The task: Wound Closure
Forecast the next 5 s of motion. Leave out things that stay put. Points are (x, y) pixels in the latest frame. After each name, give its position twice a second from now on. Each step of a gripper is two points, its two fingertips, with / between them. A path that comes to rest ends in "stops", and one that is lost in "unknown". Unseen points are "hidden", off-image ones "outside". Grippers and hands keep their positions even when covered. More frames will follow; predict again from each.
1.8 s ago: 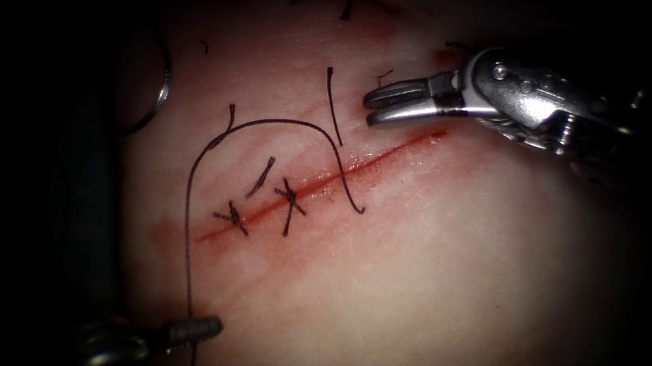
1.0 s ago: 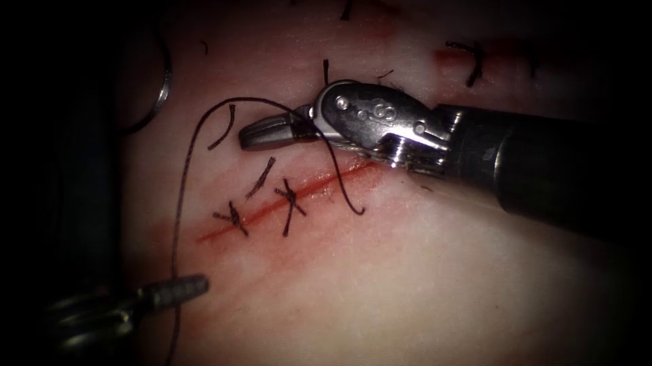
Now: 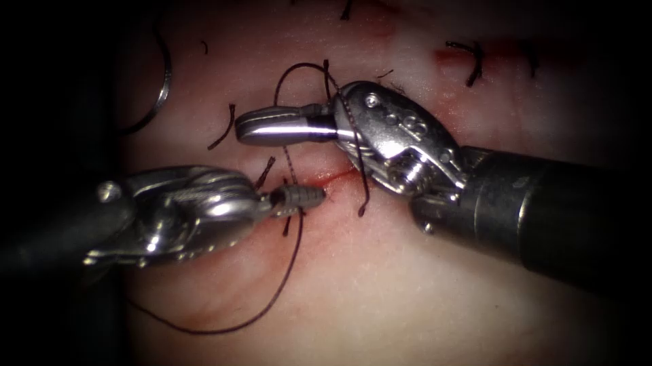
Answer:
black suture thread: (273, 213) (290, 229) (281, 229) (247, 217) (255, 218) (274, 223) (294, 228) (311, 229) (323, 224) (322, 225) (316, 229)
left gripper: (325, 192)/(325, 198) (363, 223)/(363, 229) (325, 203)/(325, 210) (310, 150)/(310, 158) (316, 153)/(315, 160) (325, 171)/(324, 178) (333, 189)/(332, 196) (341, 188)/(341, 194) (358, 189)/(357, 195) stops
right gripper: (236, 122)/(238, 134) (216, 104)/(220, 142) (250, 132)/(274, 184) (270, 205)/(303, 267) (280, 192)/(308, 250) (289, 155)/(308, 206) (298, 117)/(308, 161) (333, 124)/(325, 156) (341, 119)/(322, 151) (346, 108)/(319, 142) (314, 112)/(308, 122)

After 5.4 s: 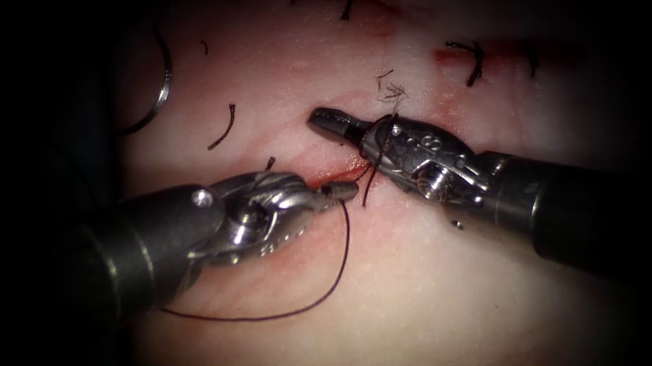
black suture thread: (316, 229) (299, 224) (277, 214) (262, 175) (263, 148) (266, 133) (273, 129) (280, 124) (277, 128) (265, 138) (254, 148)
left gripper: (358, 187)/(357, 193) (340, 170)/(340, 176) (314, 136)/(314, 143) (290, 80)/(289, 86) outside (303, 0)/(302, 4) (307, 0)/(306, 5) (311, 0)/(310, 4) outside outside outside
right gripper: (314, 112)/(310, 121) (321, 114)/(317, 122) (332, 132)/(329, 141) (346, 174)/(343, 183) (361, 208)/(358, 218) (358, 227)/(355, 237) (351, 229)/(348, 238) (350, 231)/(347, 240) (355, 225)/(351, 238) (361, 214)/(357, 231) (368, 204)/(362, 224)

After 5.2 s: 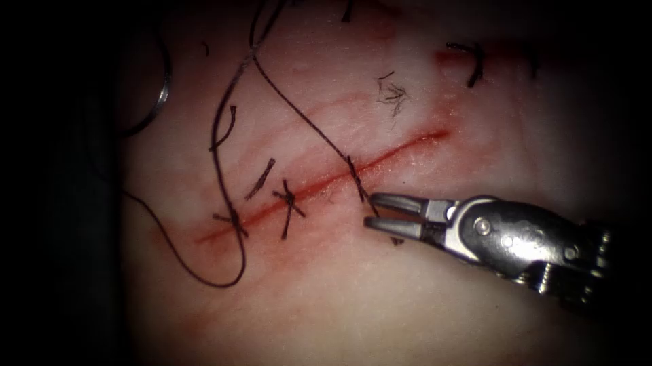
black suture thread: (250, 153) (251, 177) (271, 204) (285, 213) (281, 216) (288, 222) (296, 226) (291, 230) (287, 232) (285, 234) (281, 234)
left gripper: outside (360, 62)/(358, 74) (354, 179)/(351, 194) (344, 212)/(341, 225) (365, 171)/(363, 183) (380, 157)/(378, 168) (381, 170)/(379, 181) (379, 186)/(377, 197) (369, 188)/(367, 199) (370, 192)/(367, 203) (368, 194)/(365, 206)
right gripper: (371, 199)/(365, 222) (297, 154)/(297, 164) (238, 104)/(239, 115) (246, 65)/(250, 77) (327, 84)/(332, 97) (383, 172)/(391, 182) (397, 241)/(408, 252) (390, 244)/(407, 270) (385, 220)/(403, 266) (378, 212)/(385, 258) (365, 217)/(367, 246)

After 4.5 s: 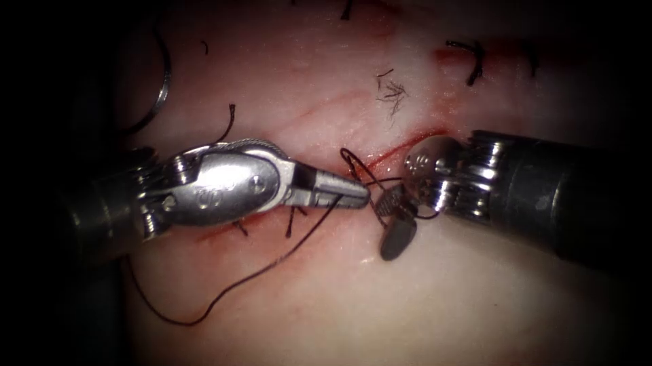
black suture thread: (285, 234) (281, 234) (280, 234) (283, 229) (284, 220) (279, 218) (277, 217) (276, 217) (275, 218) (274, 220) (273, 223)
left gripper: (370, 192)/(367, 203) (368, 194)/(365, 206) (361, 190)/(358, 202) (344, 176)/(342, 187) (331, 167)/(328, 178) (328, 165)/(325, 177) (326, 166)/(324, 178) (327, 169)/(325, 181) (328, 172)/(326, 185) (329, 179)/(326, 191) (330, 188)/(327, 201)
right gripper: (378, 212)/(385, 258) (365, 217)/(367, 246) (357, 225)/(358, 241) (355, 227)/(367, 248) (348, 218)/(392, 255) (350, 245)/(396, 258) (375, 244)/(397, 246) (375, 244)/(390, 244) (368, 243)/(380, 244) (357, 236)/(383, 243) (342, 225)/(395, 240)

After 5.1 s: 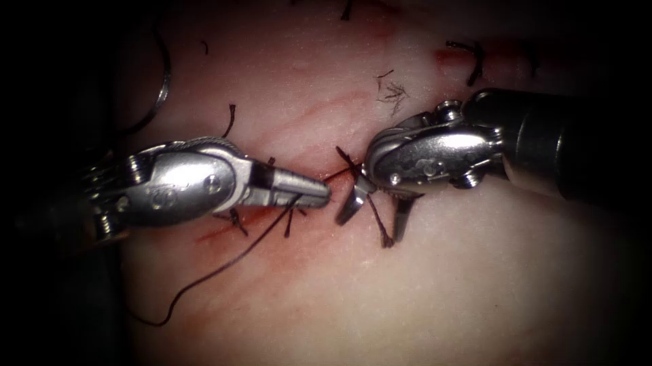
black suture thread: (273, 224) (274, 226) (275, 229) (272, 224) (268, 225) (274, 230) (300, 251) (316, 259) (316, 255) (316, 251) (327, 245)
left gripper: (330, 190)/(327, 202) (328, 190)/(326, 202) (326, 189)/(324, 201) (324, 188)/(322, 200) (325, 194)/(322, 206) (327, 216)/(324, 228) (362, 289)/(359, 298) (433, 362)/(429, 365) outside outside outside
right gripper: (339, 223)/(397, 240) (357, 235)/(397, 244) (377, 246)/(394, 246) (374, 225)/(381, 227) (360, 229)/(369, 232) (359, 219)/(368, 222) (352, 180)/(361, 184) (341, 139)/(349, 144) (336, 136)/(344, 143) (330, 134)/(338, 141) (335, 101)/(351, 131)

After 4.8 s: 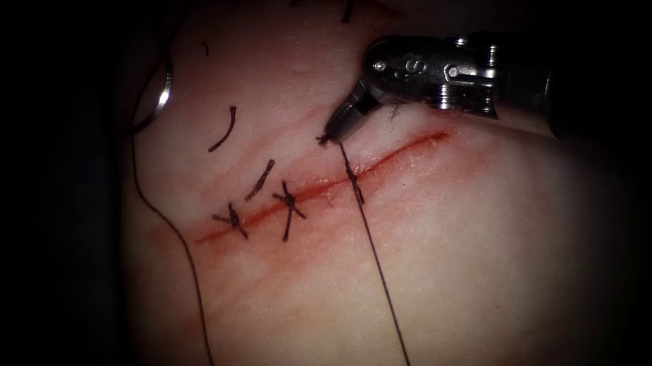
black suture thread: (316, 249) (344, 239) (306, 252) (258, 197) (244, 178) (253, 182) (261, 186) (271, 202) (281, 226) (285, 236) (285, 236)
left gripper: outside outside (346, 284)/(339, 303) (343, 133)/(338, 154) (341, 82)/(336, 102) (339, 98)/(335, 115) (337, 113)/(334, 127) (347, 152)/(344, 165) (365, 208)/(362, 220) (372, 231)/(369, 243) (372, 232)/(369, 244)
right gripper: (327, 132)/(335, 140) (347, 54)/(374, 118) (278, 172)/(287, 193) (213, 196)/(218, 210) (212, 180)/(216, 191) (254, 136)/(258, 149) (297, 93)/(300, 107) (323, 80)/(315, 103) (338, 87)/(311, 123) (341, 91)/(307, 133) (334, 93)/(302, 137)

